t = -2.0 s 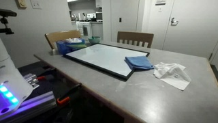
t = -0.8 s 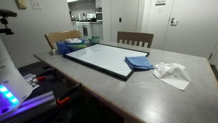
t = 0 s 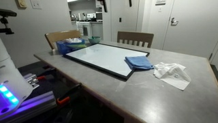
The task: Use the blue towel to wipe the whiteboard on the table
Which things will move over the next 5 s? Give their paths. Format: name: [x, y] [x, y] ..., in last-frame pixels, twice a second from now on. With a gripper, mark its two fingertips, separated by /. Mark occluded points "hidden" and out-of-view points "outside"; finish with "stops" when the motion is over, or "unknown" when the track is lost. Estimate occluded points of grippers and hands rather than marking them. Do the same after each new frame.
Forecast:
blue towel: [139, 63] [139, 63] [139, 63] [139, 63] [139, 63] [139, 63] [140, 63] [141, 63] [142, 63] [141, 60] [138, 57]
gripper: [132, 7]/[110, 12] [144, 23]/[124, 26] [142, 42]/[126, 42] [142, 46]/[126, 46] [142, 58]/[127, 57] [146, 57]/[133, 56] [146, 64]/[132, 63] [143, 64]/[133, 63] [142, 64]/[140, 63] [145, 58]/[143, 58] [138, 56]/[136, 56]

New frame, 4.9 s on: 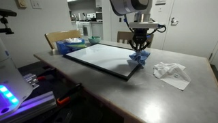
blue towel: [140, 57] [127, 57] [121, 55] [119, 55] [109, 52] [102, 50] [99, 49] [103, 49] [100, 49] [104, 49] [103, 49]
gripper: [139, 56]/[138, 56] [124, 57]/[123, 57] [119, 56]/[118, 56] [117, 56]/[116, 56] [108, 53]/[107, 53] [101, 51]/[100, 51] [98, 50]/[97, 50] [103, 50]/[102, 50] [101, 50]/[100, 50] [103, 50]/[102, 50] [104, 50]/[103, 50]

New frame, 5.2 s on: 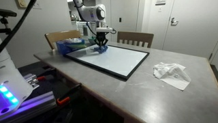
blue towel: [101, 49] [102, 49] [106, 49] [111, 49] [112, 49] [107, 48] [102, 48] [97, 49] [93, 50] [95, 50] [98, 51]
gripper: [102, 50]/[101, 50] [103, 49]/[102, 49] [105, 48]/[104, 48] [111, 49]/[110, 49] [113, 49]/[112, 49] [104, 48]/[103, 48] [102, 48]/[102, 48] [95, 50]/[94, 50] [91, 51]/[91, 51] [95, 51]/[94, 51] [99, 51]/[98, 51]

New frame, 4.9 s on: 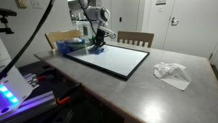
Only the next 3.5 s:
blue towel: [96, 51] [112, 51] [127, 52] [132, 53] [138, 54] [144, 55] stops
black-framed whiteboard: [109, 58] [109, 58] [112, 59] [113, 59] stops
gripper: [97, 51]/[96, 51] [113, 51]/[112, 51] [127, 53]/[126, 53] [132, 54]/[131, 54] [137, 55]/[136, 55] [143, 57]/[142, 57] [146, 57]/[140, 56] [149, 49]/[137, 47]

